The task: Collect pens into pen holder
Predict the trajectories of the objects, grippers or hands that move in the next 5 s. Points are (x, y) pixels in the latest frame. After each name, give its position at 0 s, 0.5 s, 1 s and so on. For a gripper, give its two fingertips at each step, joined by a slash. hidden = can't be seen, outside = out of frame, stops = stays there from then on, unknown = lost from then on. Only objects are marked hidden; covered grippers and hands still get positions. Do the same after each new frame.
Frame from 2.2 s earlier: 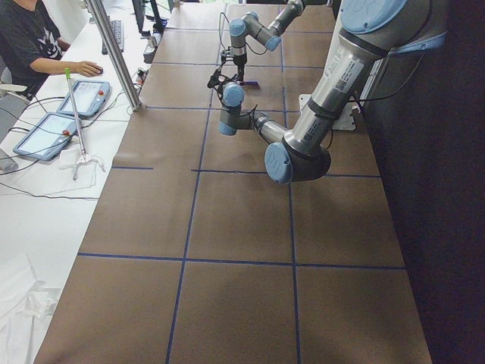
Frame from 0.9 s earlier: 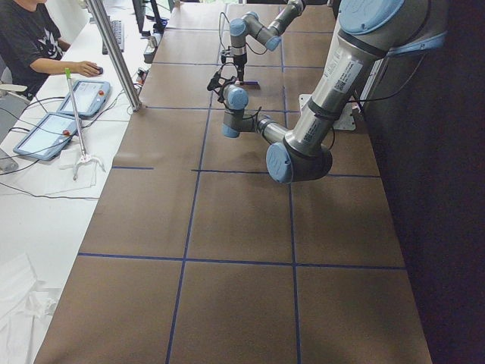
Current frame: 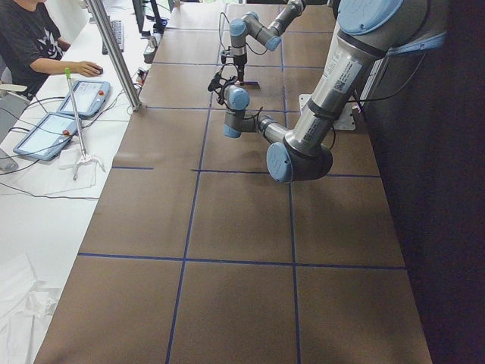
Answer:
robot's left gripper: (220, 93)/(227, 82) (214, 90)/(223, 74) (213, 76)/(220, 59) (209, 87)/(213, 69) (185, 118)/(192, 101) (163, 140)/(173, 122) (160, 143)/(169, 125) (156, 145)/(166, 127) (156, 145)/(165, 127) (154, 147)/(163, 127) (150, 163)/(160, 143)

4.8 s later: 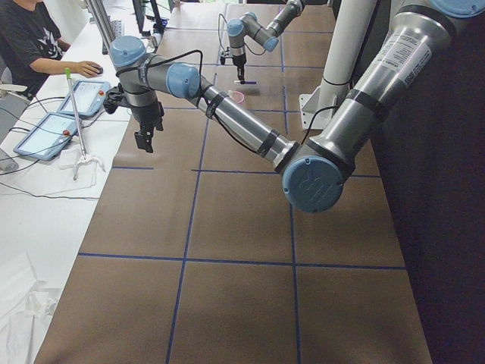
purple pen: (245, 82) (240, 77) (236, 76) (233, 78) (230, 82) (227, 85) (228, 86) (229, 87) (231, 87) (232, 92) (233, 98)
robot's left gripper: (151, 152)/(160, 132) (153, 190)/(163, 168) (158, 239)/(168, 215) (166, 254)/(176, 230) (166, 254)/(176, 229) (166, 253)/(175, 228) stops
robot's right gripper: (243, 84)/(244, 83) (237, 80)/(238, 78) (234, 78)/(234, 77) (232, 80)/(233, 78) (225, 83)/(225, 82) (223, 85)/(222, 83) (229, 88)/(228, 86) (229, 85)/(228, 83) (229, 87)/(228, 85) (227, 88)/(226, 86) (224, 85)/(219, 76)

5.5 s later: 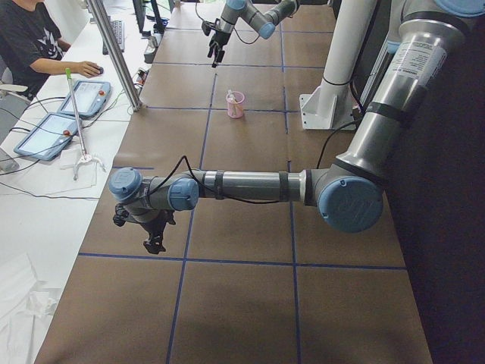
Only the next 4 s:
robot's left gripper: (164, 250)/(173, 225) (165, 251)/(174, 227) (165, 256)/(174, 231) (165, 260)/(174, 235) (175, 271)/(183, 245) (181, 275)/(189, 248) (202, 284)/(210, 257) (215, 285)/(222, 258) (215, 284)/(222, 257)
robot's right gripper: (214, 68)/(210, 59) (218, 48)/(214, 40) (224, 24)/(220, 17) (229, 9)/(225, 4) (230, 3)/outside (235, 1)/outside stops

